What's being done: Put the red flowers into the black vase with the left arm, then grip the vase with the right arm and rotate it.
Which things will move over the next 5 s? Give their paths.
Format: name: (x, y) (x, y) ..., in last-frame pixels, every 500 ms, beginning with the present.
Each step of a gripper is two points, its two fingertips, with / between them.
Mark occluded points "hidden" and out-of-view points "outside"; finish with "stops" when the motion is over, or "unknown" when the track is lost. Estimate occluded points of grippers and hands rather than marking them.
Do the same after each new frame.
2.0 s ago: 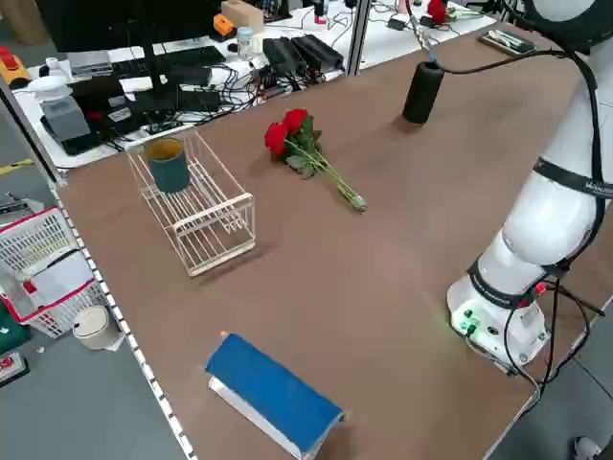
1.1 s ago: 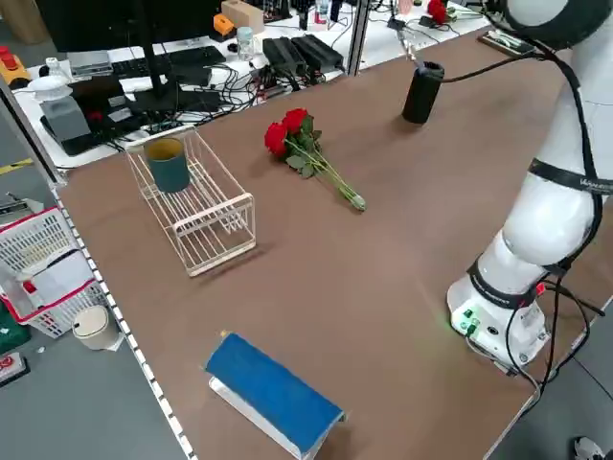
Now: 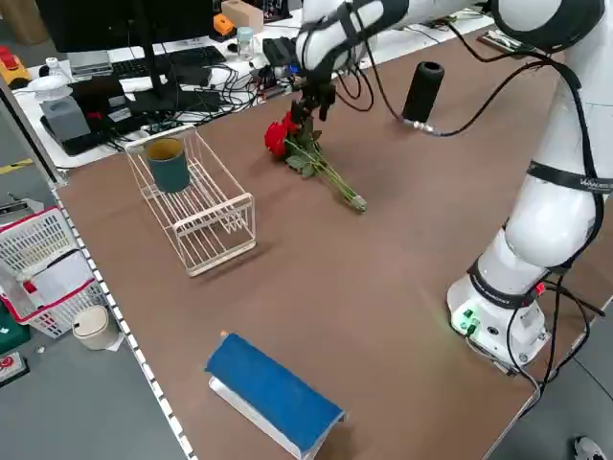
red flower bouquet: (305, 151) (305, 151) (305, 151) (305, 151) (305, 151) (301, 153) (295, 123) (310, 80) (339, 27) (371, 5) (404, 3)
robot gripper: (299, 128)/(324, 119) (304, 148)/(328, 136) (309, 167)/(333, 152) (313, 178)/(334, 164) (316, 184)/(334, 172) (319, 180)/(325, 176) (318, 147)/(323, 144) (333, 101)/(338, 98) (358, 46)/(363, 43) outside outside

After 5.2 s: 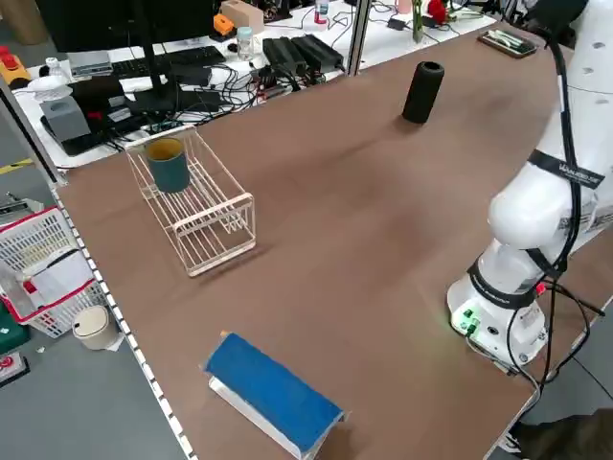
red flower bouquet: (418, 2) (427, 2) (436, 2) (440, 4) (443, 8) (442, 14) (441, 20) (440, 27) (440, 27) (440, 29) (439, 32)
robot gripper: outside outside (436, 4)/(437, 0) (437, 14)/(438, 10) (439, 27)/(440, 23) (436, 36)/(437, 33) (434, 46)/(435, 42) (432, 56)/(433, 52) (432, 56)/(433, 53) (431, 59)/(432, 55) (430, 63)/(431, 59)

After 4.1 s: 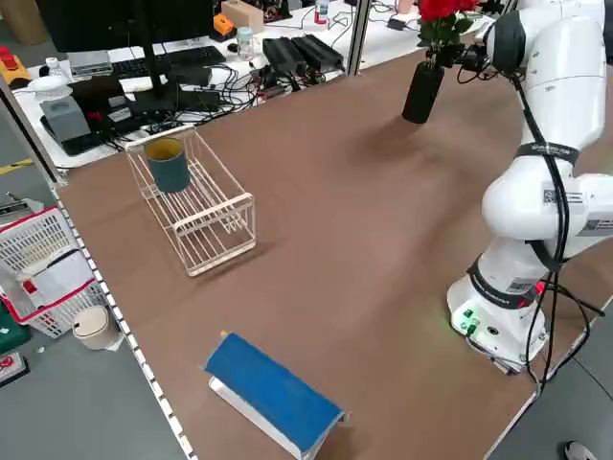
robot gripper: (432, 57)/(433, 53) (431, 60)/(432, 56) (430, 63)/(431, 60) stops

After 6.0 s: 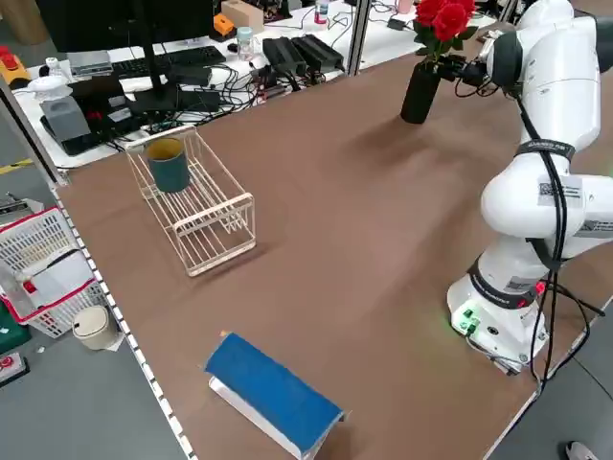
robot gripper: (430, 68)/(431, 64) (429, 64)/(430, 60) (433, 67)/(431, 57) (439, 68)/(434, 54) (448, 64)/(442, 49) (457, 59)/(450, 45) outside outside outside outside outside

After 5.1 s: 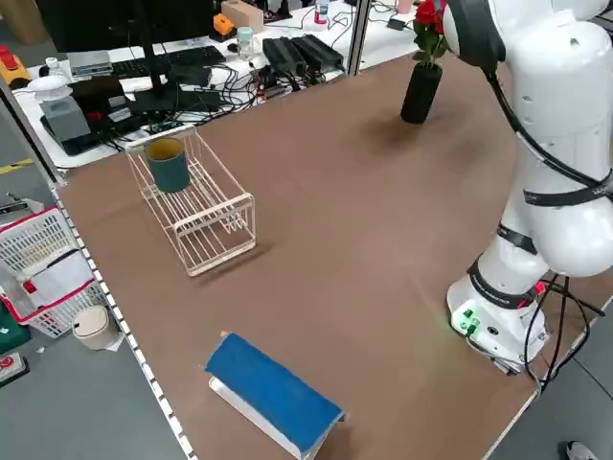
robot gripper: outside outside (472, 64)/(452, 44) (466, 69)/(446, 49) (461, 74)/(440, 54) (455, 78)/(435, 59) (452, 81)/(433, 63) (447, 81)/(433, 66) (444, 81)/(434, 68) (442, 80)/(436, 71) (446, 75)/(440, 67)

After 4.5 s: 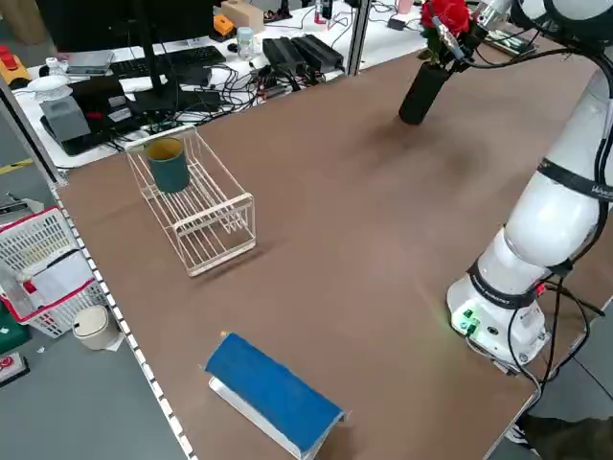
red flower bouquet: (441, 34) (444, 34) (447, 34) (450, 34) (460, 37) (468, 40) (473, 46) stops
black vase: (423, 93) (429, 90) (434, 87) (440, 84) (446, 84) (452, 85) (456, 89) (460, 93) stops
robot gripper: (442, 80)/(436, 71) (446, 75)/(440, 67) (450, 71)/(444, 63) (454, 67)/(448, 59) (460, 67)/(455, 59) (466, 67)/(460, 59) (469, 71)/(463, 63) (472, 75)/(466, 67) stops

